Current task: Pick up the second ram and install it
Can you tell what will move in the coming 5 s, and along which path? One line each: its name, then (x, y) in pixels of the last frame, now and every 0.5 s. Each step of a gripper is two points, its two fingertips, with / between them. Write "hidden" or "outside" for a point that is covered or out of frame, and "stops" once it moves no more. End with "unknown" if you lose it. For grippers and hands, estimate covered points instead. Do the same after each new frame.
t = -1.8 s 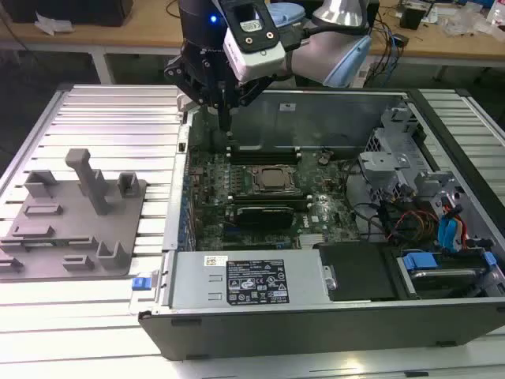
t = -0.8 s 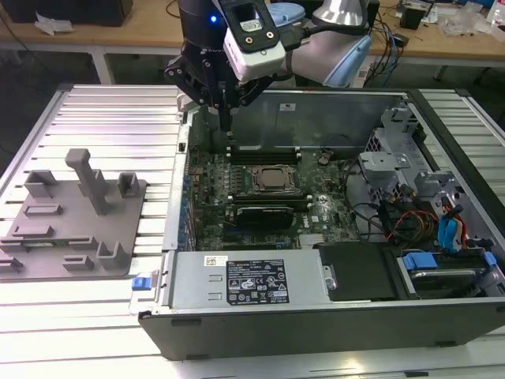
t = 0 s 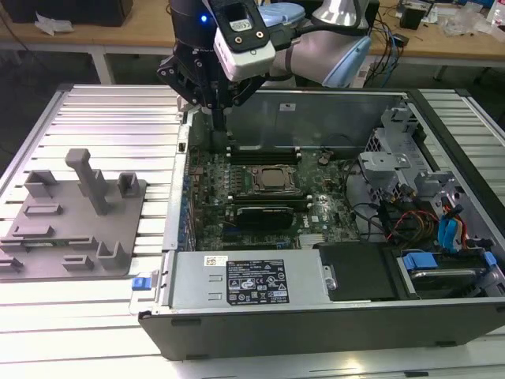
gripper: (219, 140)/(219, 140) (214, 140)/(214, 140) (211, 140)/(211, 140) (206, 140)/(206, 140) (198, 140)/(198, 140) (189, 140)/(189, 140) (177, 141)/(177, 141) (169, 141)/(169, 141) (163, 141)/(163, 141) (159, 141)/(159, 141) (156, 141)/(156, 141)

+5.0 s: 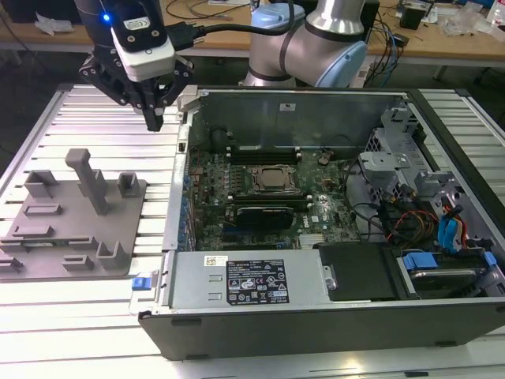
gripper: (156, 141)/(156, 141) (152, 141)/(152, 141) (141, 142)/(141, 142) (131, 142)/(131, 142) (118, 143)/(118, 143) (110, 143)/(110, 143) (103, 144)/(103, 144) (97, 145)/(97, 145) (92, 145)/(92, 145) (87, 147)/(87, 147) (79, 151)/(79, 151)

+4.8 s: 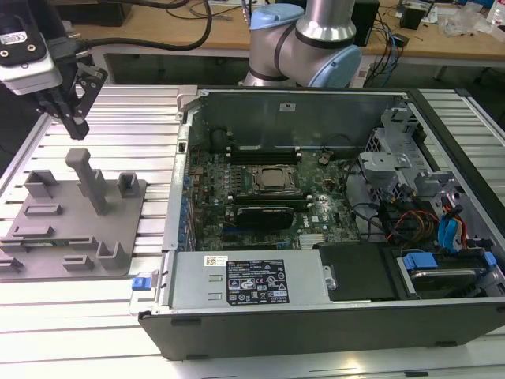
gripper: (82, 149)/(82, 149) (75, 152)/(75, 152) (71, 152)/(71, 152) (65, 153)/(65, 153) (60, 154)/(60, 154) (56, 155)/(56, 155) (52, 157)/(52, 157) (48, 158)/(48, 158) (42, 160)/(42, 160) (36, 162)/(36, 162) (31, 165)/(31, 165)

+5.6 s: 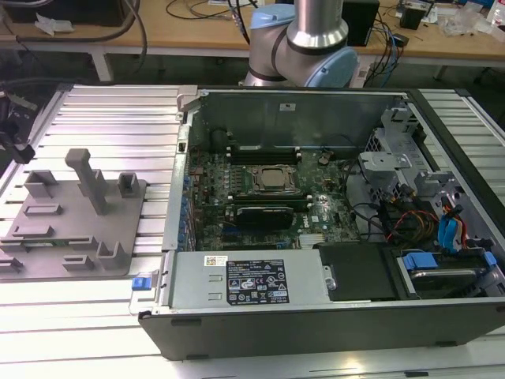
gripper: (28, 173)/(28, 173) (26, 179)/(26, 179) (24, 188)/(24, 188) stops

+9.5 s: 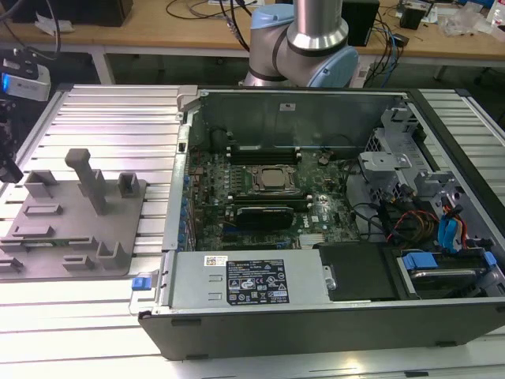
gripper: (16, 193)/(16, 193) (17, 194)/(17, 194) (20, 198)/(20, 198) (23, 205)/(23, 205) (23, 213)/(23, 213) (24, 214)/(24, 214) (24, 216)/(24, 216) (24, 225)/(24, 225) (26, 229)/(26, 229) (28, 233)/(28, 233) (30, 240)/(30, 240)

